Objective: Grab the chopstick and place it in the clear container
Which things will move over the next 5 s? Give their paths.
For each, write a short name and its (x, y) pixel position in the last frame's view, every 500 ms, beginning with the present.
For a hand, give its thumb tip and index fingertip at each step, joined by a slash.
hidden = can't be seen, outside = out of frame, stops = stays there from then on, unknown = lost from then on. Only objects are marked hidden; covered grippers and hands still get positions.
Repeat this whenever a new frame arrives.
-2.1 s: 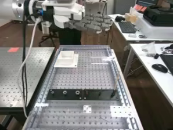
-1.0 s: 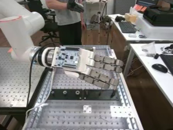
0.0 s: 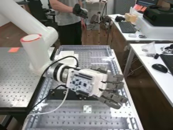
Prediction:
wooden chopstick: (116, 82) (116, 82) (116, 82) (116, 82) (116, 82) (116, 82) (116, 82) (116, 82) (116, 82) (118, 80) (124, 73)
five-fingered robot hand: (110, 71)/(122, 78) (112, 73)/(125, 79) (112, 75)/(123, 81) (114, 75)/(122, 79) (115, 76)/(122, 79) (116, 76)/(122, 79) (116, 77)/(121, 79) (116, 77)/(120, 79) (116, 78)/(119, 79) (117, 76)/(120, 77) (123, 70)/(126, 71)
human hand, in black glove on the left: (87, 11)/(88, 18) (88, 12)/(88, 19) (89, 14)/(89, 20) (90, 14)/(90, 20) (90, 14)/(90, 20) (91, 14)/(90, 20) (91, 15)/(90, 20) (91, 15)/(91, 20) (91, 15)/(91, 20) (92, 12)/(92, 18) (93, 7)/(93, 12)

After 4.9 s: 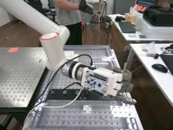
wooden chopstick: (123, 75) (125, 65) (121, 52) (113, 47) (104, 41) (96, 35) (99, 34) (99, 37) (99, 41) hidden hidden
five-fingered robot hand: (122, 71)/(126, 72) (124, 62)/(128, 62) (120, 49)/(124, 49) (112, 44)/(115, 44) (103, 38)/(106, 38) (95, 31)/(98, 31) (98, 30)/(101, 30) (99, 34)/(102, 34) (99, 39)/(102, 39) (100, 42)/(103, 43) (101, 44)/(104, 45)
human hand, in black glove on the left: (93, 8)/(93, 13) (91, 2)/(91, 7) (88, 1)/(89, 4) (87, 0)/(87, 4) (85, 0)/(85, 3) (83, 0)/(84, 2) (86, 0)/(86, 2) (86, 1)/(86, 4) stops
human hand, bare on the right: (86, 28)/(85, 30) (86, 27)/(85, 30) (86, 27)/(85, 30) (87, 27)/(86, 30) (86, 26)/(85, 29) (85, 23)/(84, 26) (87, 22)/(86, 25) (86, 22)/(85, 26) (87, 23)/(86, 26) (87, 22)/(86, 25) (88, 21)/(87, 24)

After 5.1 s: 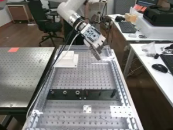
wooden chopstick: hidden hidden hidden (97, 52) (98, 52) (99, 54) (99, 55) (99, 56) (99, 57) stops
five-fingered robot hand: (101, 44)/(104, 45) (100, 45)/(103, 46) (100, 45)/(103, 46) (99, 48)/(102, 49) (99, 50)/(102, 50) (100, 51)/(103, 52) (100, 52)/(103, 53) (100, 52)/(104, 53) (101, 52)/(108, 53) (102, 47)/(111, 49) (104, 38)/(116, 42)

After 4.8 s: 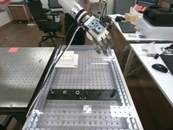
five-fingered robot hand: (102, 43)/(113, 46) (107, 31)/(120, 35) (112, 27)/(128, 30) (115, 29)/(133, 30) (118, 31)/(137, 31) (119, 32)/(140, 33) (121, 33)/(142, 35) (122, 33)/(143, 35) (122, 32)/(142, 34) (121, 31)/(141, 32) (120, 30)/(140, 30)
human hand, bare on the right: outside outside outside outside (118, 23)/(121, 24) (120, 24)/(124, 26) (122, 26)/(126, 28) (123, 25)/(128, 27) (123, 23)/(129, 24) (123, 22)/(129, 22) outside

